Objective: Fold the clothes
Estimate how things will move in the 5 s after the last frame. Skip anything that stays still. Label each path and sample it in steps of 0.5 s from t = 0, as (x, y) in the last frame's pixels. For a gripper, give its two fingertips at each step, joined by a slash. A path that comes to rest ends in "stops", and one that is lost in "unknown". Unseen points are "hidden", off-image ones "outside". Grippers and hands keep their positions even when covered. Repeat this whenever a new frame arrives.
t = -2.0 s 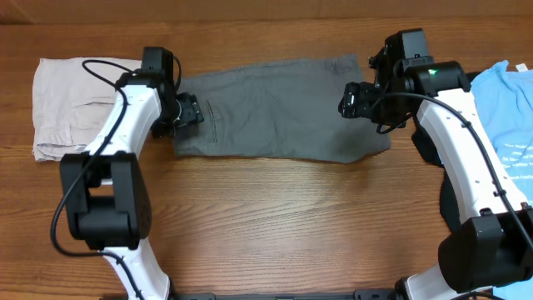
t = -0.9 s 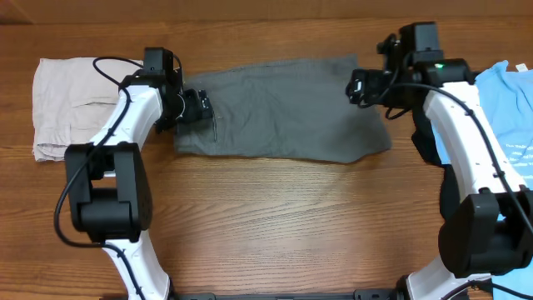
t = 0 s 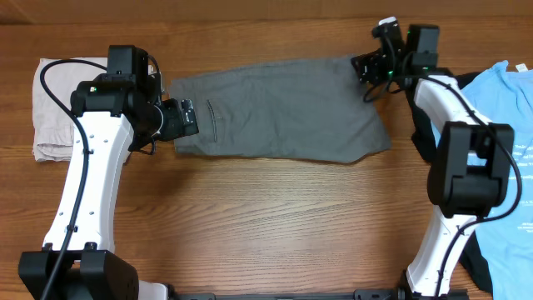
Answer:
robot's left gripper: (155, 139)/(196, 126) (155, 140)/(196, 127) (155, 140)/(196, 127) (155, 140)/(196, 127) (155, 136)/(196, 123) (166, 131)/(202, 117) (181, 133)/(211, 119) (189, 132)/(215, 120) (200, 129)/(208, 126) (203, 125)/(203, 125) (206, 95)/(206, 95)
robot's right gripper: (350, 62)/(375, 52) (340, 69)/(356, 61) (349, 58)/(349, 58) (361, 52)/(364, 51) (354, 48)/(377, 44) (292, 91)/(313, 87) (281, 113)/(303, 111) (280, 113)/(303, 110) (280, 113)/(304, 110) (292, 121)/(292, 121) (289, 132)/(289, 132)

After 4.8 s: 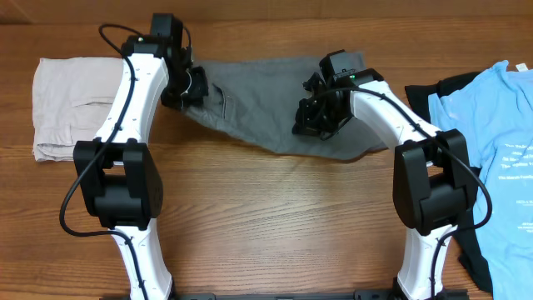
grey shorts: (291, 103) (290, 103) (285, 111) (282, 119) (286, 121) (288, 123) (288, 123) (288, 123) (289, 124) (291, 124) (297, 125)
robot's left gripper: (201, 101)/(201, 101) (210, 93)/(211, 93) (198, 92)/(199, 92) (198, 86)/(198, 86) (209, 88)/(210, 89) (211, 89)/(211, 89) (211, 88)/(212, 89) (211, 88)/(211, 88) (217, 89)/(217, 89) (219, 87)/(219, 87) (245, 91)/(246, 91)
robot's right gripper: (293, 132)/(293, 132) (282, 139)/(282, 139) (259, 161)/(259, 161) (266, 116)/(266, 116) (254, 117)/(254, 117) (255, 113)/(255, 113) (262, 77)/(262, 77) (251, 89)/(251, 89) (265, 92)/(265, 92) (354, 105)/(354, 105) (355, 142)/(355, 142)

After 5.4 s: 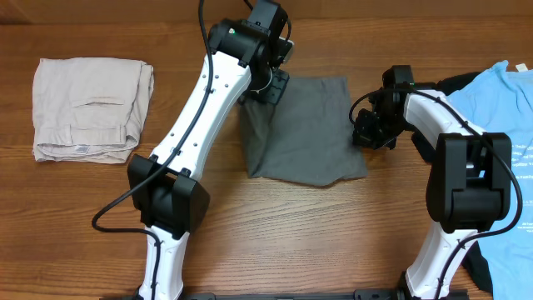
robot's left gripper: (269, 95)/(269, 96) (297, 97)/(297, 97) (314, 110)/(321, 112) (306, 82)/(333, 87) (322, 67)/(322, 67) (324, 90)/(324, 90) (336, 79)/(337, 79) (342, 79)/(346, 80) (341, 90)/(347, 91) (313, 104)/(313, 104) (303, 148)/(303, 148)
robot's right gripper: (354, 143)/(354, 143) (354, 143)/(354, 143) (354, 143)/(354, 143) (374, 129)/(377, 131) (345, 118)/(345, 118) (336, 164)/(336, 164) (337, 170)/(337, 170) (341, 158)/(341, 158) (347, 158)/(347, 158) (385, 118)/(417, 137) (388, 119)/(420, 139)

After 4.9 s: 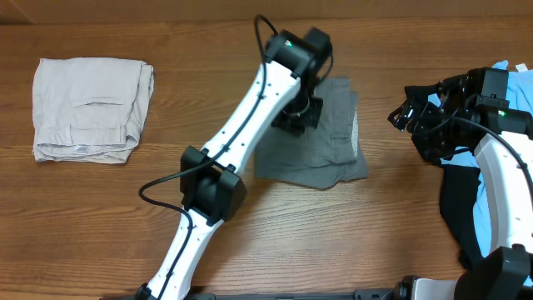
grey shorts: (307, 130) (307, 130) (307, 130) (307, 130) (304, 127) (300, 124) (297, 121) (293, 119) (287, 121) (276, 121) (266, 121)
robot's left gripper: (300, 135)/(300, 135) (321, 169)/(321, 169) (279, 187)/(279, 187) (270, 172)/(271, 172) (273, 171)/(273, 171) (230, 141)/(232, 141) (195, 110)/(197, 110) (254, 126)/(254, 126) (277, 153)/(277, 153) (236, 143)/(236, 143) (211, 110)/(231, 109)

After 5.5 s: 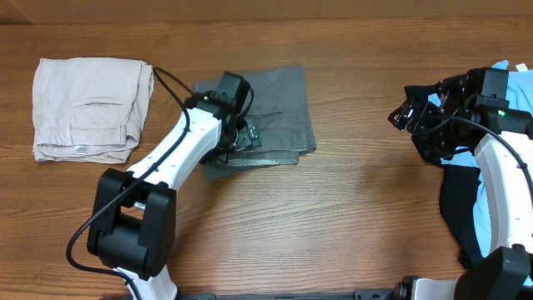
grey shorts: (254, 120) (254, 120) (254, 120) (254, 120) (254, 120) (254, 115) (223, 93) (165, 77) (131, 74) (117, 76) (102, 77)
robot's left gripper: (213, 154)/(249, 142) (203, 161)/(237, 143) (202, 167)/(235, 149) (207, 166)/(236, 149) (221, 157)/(225, 155) (217, 143)/(222, 142) (183, 96)/(188, 96) (127, 78)/(133, 79) (100, 74)/(105, 74) (77, 77)/(83, 77) (50, 88)/(56, 87)

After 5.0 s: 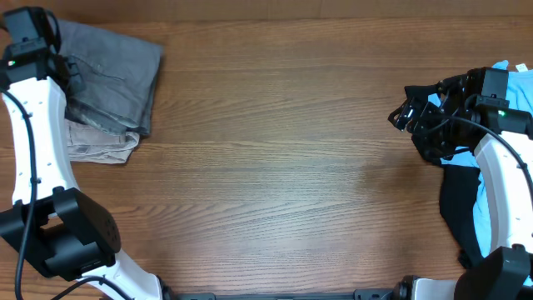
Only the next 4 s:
grey shorts: (102, 77) (100, 80) (94, 88) stops
robot's left gripper: (50, 88)/(56, 87) (46, 92)/(51, 90) (20, 107)/(45, 98) (44, 106)/(50, 102) (112, 107)/(112, 107) (118, 110)/(118, 110) (51, 124)/(52, 123) (51, 140)/(54, 136) (86, 139)/(86, 139)

